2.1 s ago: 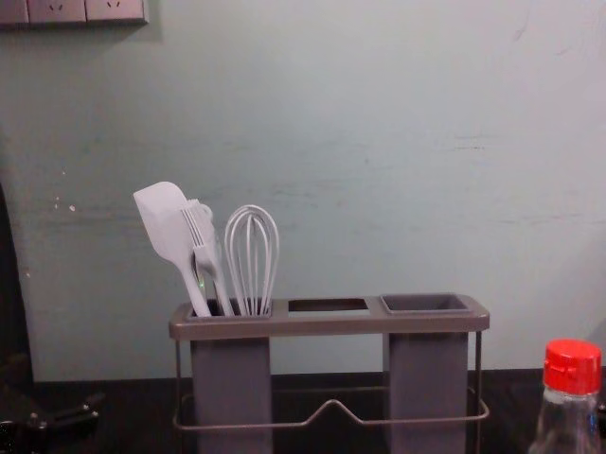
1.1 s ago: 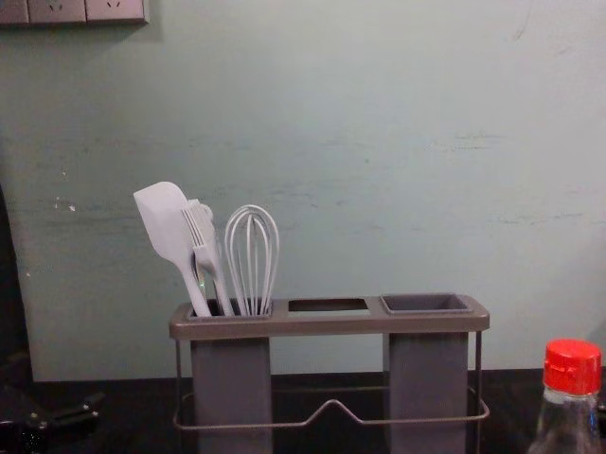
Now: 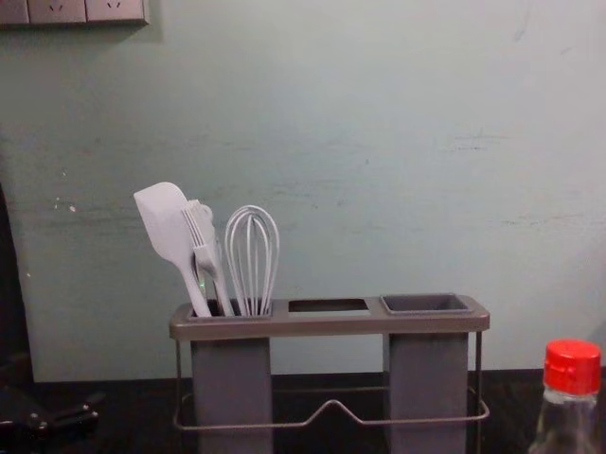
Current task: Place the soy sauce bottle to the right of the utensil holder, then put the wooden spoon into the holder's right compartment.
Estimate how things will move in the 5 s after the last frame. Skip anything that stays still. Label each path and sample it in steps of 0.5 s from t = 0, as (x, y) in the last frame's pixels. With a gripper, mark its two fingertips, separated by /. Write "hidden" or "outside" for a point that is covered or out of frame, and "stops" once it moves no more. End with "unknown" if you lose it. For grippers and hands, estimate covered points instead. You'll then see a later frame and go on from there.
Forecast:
soy sauce bottle with red cap: (569, 421) (569, 421) (569, 421) (569, 421) (569, 421) (579, 415) (601, 402) (575, 388) (549, 375) (525, 375) (513, 376)
robot's right gripper: outside outside outside (546, 407)/(604, 356) (517, 392)/(574, 353) (530, 378)/(560, 358) (594, 322)/outside (604, 292)/outside (526, 291)/(549, 281) (502, 296)/(526, 288) (490, 298)/(522, 288)

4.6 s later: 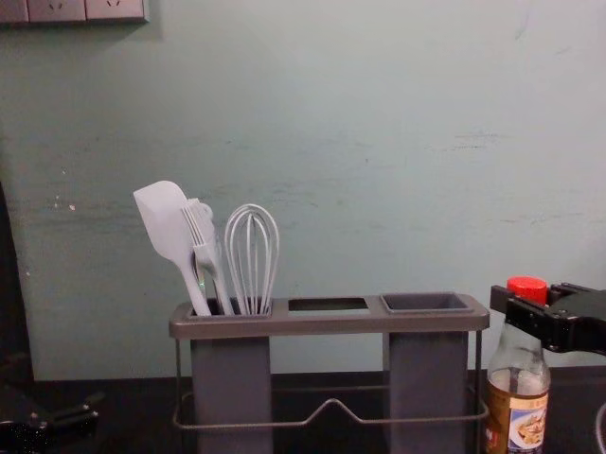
robot's right gripper: (498, 298)/(522, 290) (494, 279)/(533, 268) (526, 193)/(592, 176) (488, 236)/(552, 208) (420, 427)/(483, 370) (425, 406)/(488, 353) (418, 451)/(482, 391) outside outside outside outside

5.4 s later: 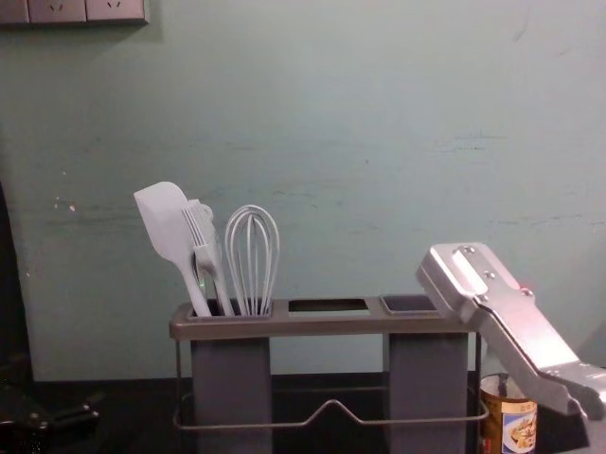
wooden spoon: hidden hidden hidden hidden (423, 430) (490, 337) (561, 196) (589, 147) (548, 185) (460, 161) (408, 153)
robot's right gripper: outside outside outside outside outside (396, 303)/(449, 268) (475, 134)/(543, 119) (532, 83)/outside (468, 97)/(538, 91) (375, 62)/(439, 60) (337, 77)/(396, 75)

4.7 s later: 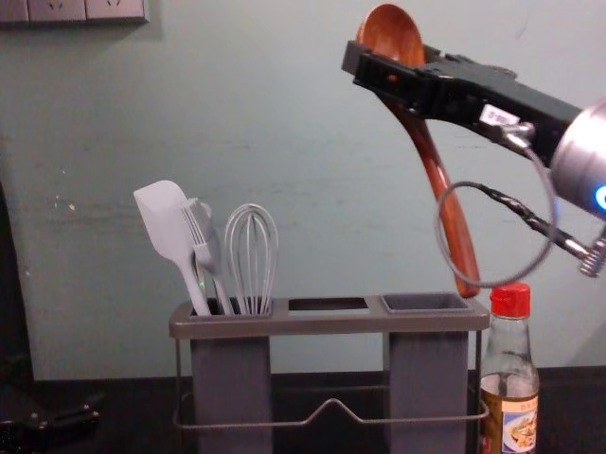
wooden spoon: (421, 145) (399, 158) (393, 188) (392, 219) (400, 272) (404, 321) stops
robot's right gripper: (350, 58)/(412, 57) (339, 82)/(396, 82) (332, 110)/(386, 110) (334, 146)/(387, 144) (344, 176)/(399, 172) (349, 172)/(413, 171) (367, 136)/(434, 136) (482, 82)/(553, 82) (590, 110)/outside (589, 286)/outside (599, 375)/outside

